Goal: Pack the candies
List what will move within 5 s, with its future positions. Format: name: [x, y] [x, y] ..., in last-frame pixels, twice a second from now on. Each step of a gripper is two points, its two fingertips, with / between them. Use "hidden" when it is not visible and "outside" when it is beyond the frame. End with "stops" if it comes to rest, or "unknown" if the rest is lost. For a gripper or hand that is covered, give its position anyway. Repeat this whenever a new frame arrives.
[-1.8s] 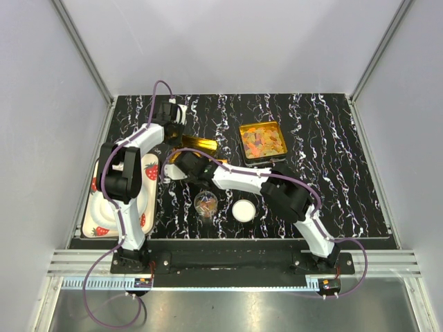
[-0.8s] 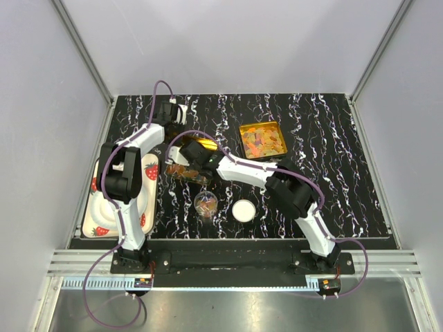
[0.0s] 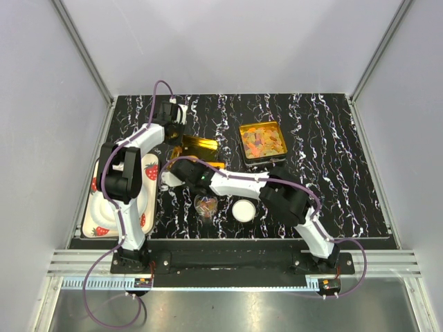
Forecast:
gold tin of wrapped candies: [192, 159] [192, 159] [192, 159] [192, 159] [192, 159] [192, 159] [192, 159] [192, 159] [192, 159] [191, 155] [189, 147]
yellow plastic scoop: [198, 165] hidden hidden [206, 164] [207, 166] [215, 173] [226, 188] hidden hidden [239, 171] [247, 172]
left gripper: [176, 142]/[179, 144] [176, 142]/[179, 144] [176, 142]/[179, 144] [176, 142]/[179, 144] [176, 142]/[179, 144] [176, 142]/[179, 144] [176, 142]/[179, 144] [176, 142]/[179, 144] [176, 142]/[179, 144] [175, 138]/[179, 140] [172, 132]/[175, 133]
right gripper: [206, 167]/[206, 163] [206, 168]/[206, 164] [211, 168]/[212, 164] [216, 168]/[217, 164] [220, 171]/[221, 167] [227, 178]/[229, 173] [237, 191]/[238, 186] [236, 201]/[237, 197] [232, 203]/[232, 198] [244, 182]/[245, 178] [255, 177]/[257, 173]

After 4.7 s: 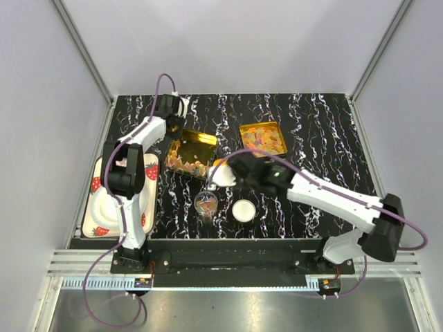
gold tin of wrapped candies: [191, 154] [187, 143] [184, 132] stops
yellow plastic scoop: [239, 171] [250, 172] [261, 174] [260, 171] [258, 165] [247, 141] [244, 146] [243, 150] [245, 150] stops
left gripper: [175, 137]/[179, 138] [170, 129]/[174, 130] [166, 122]/[170, 123] [165, 119]/[170, 119] [167, 116]/[178, 115] [189, 115]/[204, 108] [210, 129]/[219, 125] [226, 142]/[230, 139] [229, 144]/[233, 141] [231, 141]/[234, 138] [230, 140]/[233, 136]
right gripper: [248, 176]/[249, 172] [258, 178]/[260, 174] [268, 179]/[270, 175] [269, 178]/[271, 173] [266, 173]/[269, 169] [255, 152]/[258, 149] [253, 157]/[257, 154] [253, 160]/[256, 157] [254, 160]/[258, 157] stops

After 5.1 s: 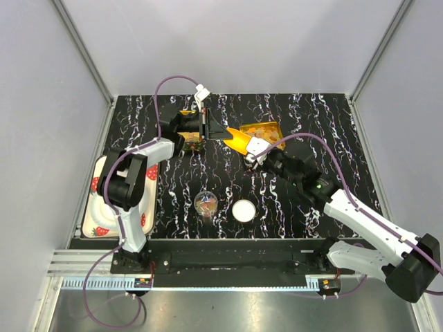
gold tin of colorful gummies: [263, 143] [263, 143] [263, 143] [263, 143] [263, 143] [257, 148] [250, 154] [244, 158] stops
yellow plastic scoop: [247, 147] [264, 143] [282, 140] [303, 142] [298, 146] [296, 148] [294, 149] stops
left gripper: [230, 140]/[233, 136] [224, 140]/[232, 137] [220, 140]/[231, 137] [231, 141]/[240, 137] [239, 146]/[248, 149] [234, 148]/[240, 151] [227, 151]/[232, 153] [223, 150]/[228, 153] [228, 144]/[236, 148] [229, 143]/[236, 147] [227, 141]/[233, 144]
right gripper: [257, 158]/[260, 154] [271, 154]/[275, 151] [287, 151]/[291, 148] [306, 155]/[311, 152] [303, 158]/[308, 155] [302, 160]/[306, 157] stops

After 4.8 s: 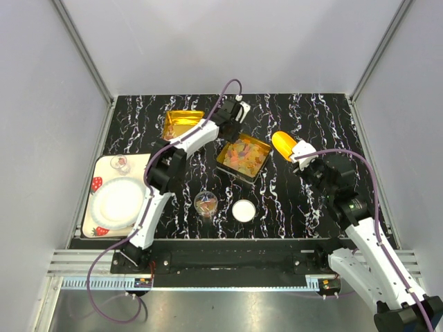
left gripper: [228, 140]/[234, 143] [227, 142]/[232, 145] [226, 143]/[230, 146] [225, 145]/[229, 147] [224, 145]/[228, 147] [223, 143]/[226, 145] [223, 142]/[226, 145] [224, 146]/[228, 148] [226, 152]/[230, 153] [226, 154]/[230, 155] [221, 148]/[225, 149]

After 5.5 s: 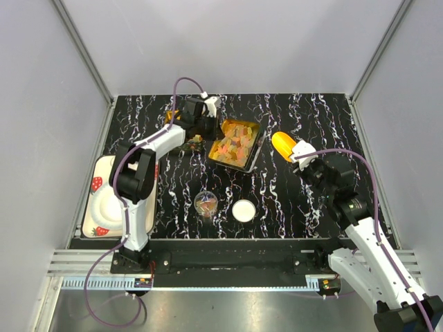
gold tin of colorful gummies: [236, 145] [235, 144] [234, 142] [232, 141] [226, 148] [224, 154] [226, 157] stops
yellow plastic scoop: [293, 151] [288, 143] [283, 135] [278, 128] hidden hidden hidden hidden hidden hidden hidden
left gripper: [219, 138]/[224, 138] [216, 136]/[221, 137] [214, 135]/[218, 136] [211, 135]/[215, 136] [207, 140]/[211, 142] [206, 144]/[210, 145] stops
right gripper: [300, 162]/[304, 159] [295, 153]/[299, 150] [290, 145]/[294, 141] [282, 139]/[285, 135] [256, 149]/[258, 145] [239, 155]/[240, 151] [237, 158]/[237, 154] [238, 160]/[237, 156] [233, 163]/[233, 159] stops

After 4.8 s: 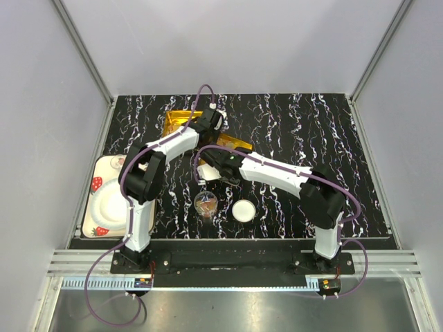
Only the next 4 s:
right gripper: [233, 164]/[232, 160] [238, 162]/[237, 158] [242, 161]/[242, 157] [244, 163]/[244, 158] [246, 165]/[246, 161] [247, 168]/[248, 164] [247, 171]/[248, 167] stops

